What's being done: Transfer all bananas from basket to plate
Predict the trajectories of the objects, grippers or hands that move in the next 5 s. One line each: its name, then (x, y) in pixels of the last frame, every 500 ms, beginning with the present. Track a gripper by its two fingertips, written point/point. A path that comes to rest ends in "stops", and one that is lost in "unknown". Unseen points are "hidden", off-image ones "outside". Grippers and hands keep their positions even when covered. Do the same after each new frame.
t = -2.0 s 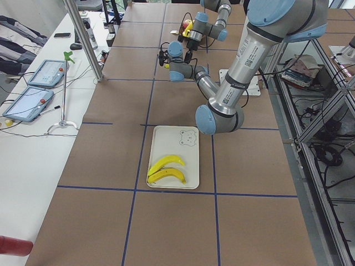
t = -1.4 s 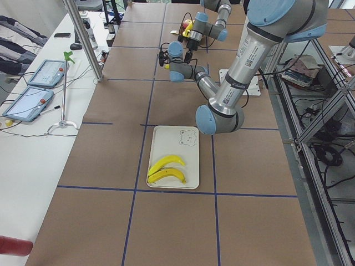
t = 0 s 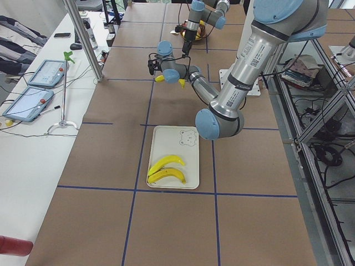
yellow banana: (170, 80) (169, 96) (168, 115) (167, 135) (167, 143) (168, 146) stops
robot's left gripper: (168, 82)/(167, 78) (166, 94)/(165, 90) (162, 118)/(160, 115) (163, 139)/(160, 135) (162, 153)/(159, 148) (164, 151)/(157, 138) (165, 130)/(160, 116) (163, 123)/(159, 108) stops
robot's right gripper: (184, 59)/(187, 57) (186, 49)/(189, 45) (183, 46)/(187, 41) (182, 45)/(186, 40) (182, 45)/(186, 40) (183, 42)/(186, 36) (191, 31)/(192, 25) (196, 27)/(195, 21) (195, 24)/(192, 18) (196, 23)/(192, 19) (200, 25)/(195, 21)

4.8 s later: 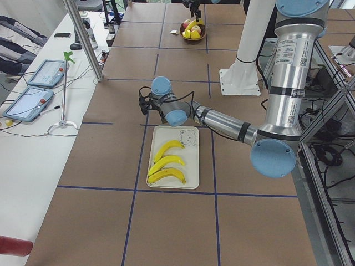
yellow banana: (194, 24) (193, 24) (189, 23) (185, 21) (181, 20) (177, 25) (174, 32) (176, 40) (177, 48) (179, 55) (178, 56)
robot's left gripper: (163, 121)/(160, 106) (164, 121)/(160, 107) (164, 121)/(160, 107) (164, 121)/(161, 106) (165, 117)/(162, 103) (166, 107)/(164, 92) (171, 90)/(169, 76) (171, 80)/(169, 66) (170, 69)/(167, 56) (174, 64)/(171, 52) (176, 63)/(173, 53)
robot's right gripper: (198, 24)/(194, 20) (201, 27)/(197, 23) (201, 27)/(198, 25) (197, 23)/(195, 21) (189, 23)/(188, 21) (184, 27)/(183, 26) (181, 37)/(181, 37) (181, 48)/(181, 47) (184, 58)/(184, 59) (187, 61)/(186, 62) (187, 61)/(187, 62)

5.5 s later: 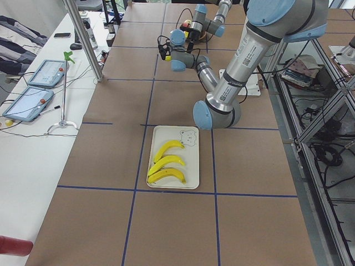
yellow banana: (178, 58) (177, 61) (176, 65) (174, 78) (172, 90) (169, 104) (165, 121) (165, 129) (164, 136) (164, 141) (164, 141)
robot's left gripper: (175, 60)/(174, 55) (175, 61)/(173, 56) (174, 68)/(172, 63) (171, 79)/(170, 75) (169, 89)/(168, 85) (162, 108)/(161, 105) (159, 127)/(155, 123) (161, 139)/(156, 136) (162, 146)/(154, 142) (161, 148)/(151, 138) (151, 151)/(145, 137)
robot's right gripper: (187, 61)/(187, 62) (186, 58)/(185, 60) (182, 55)/(182, 56) (176, 45)/(178, 46) (177, 40)/(179, 38) (180, 32)/(180, 26) (182, 25)/(181, 19) (182, 24)/(181, 18) (183, 23)/(181, 17) (183, 22)/(182, 17) (182, 17)/(181, 11)

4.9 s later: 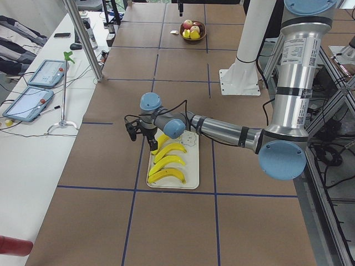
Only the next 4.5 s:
robot's left gripper: (152, 150)/(146, 137) (147, 160)/(148, 145) (153, 180)/(159, 163) (172, 193)/(176, 173) (168, 194)/(174, 174) (168, 196)/(174, 177) (169, 194)/(173, 174) (168, 192)/(173, 173) (167, 189)/(172, 170) (167, 189)/(173, 170)
robot's right gripper: (182, 18)/(181, 12) (183, 8)/(181, 3) (186, 0)/outside outside outside outside (191, 1)/outside stops

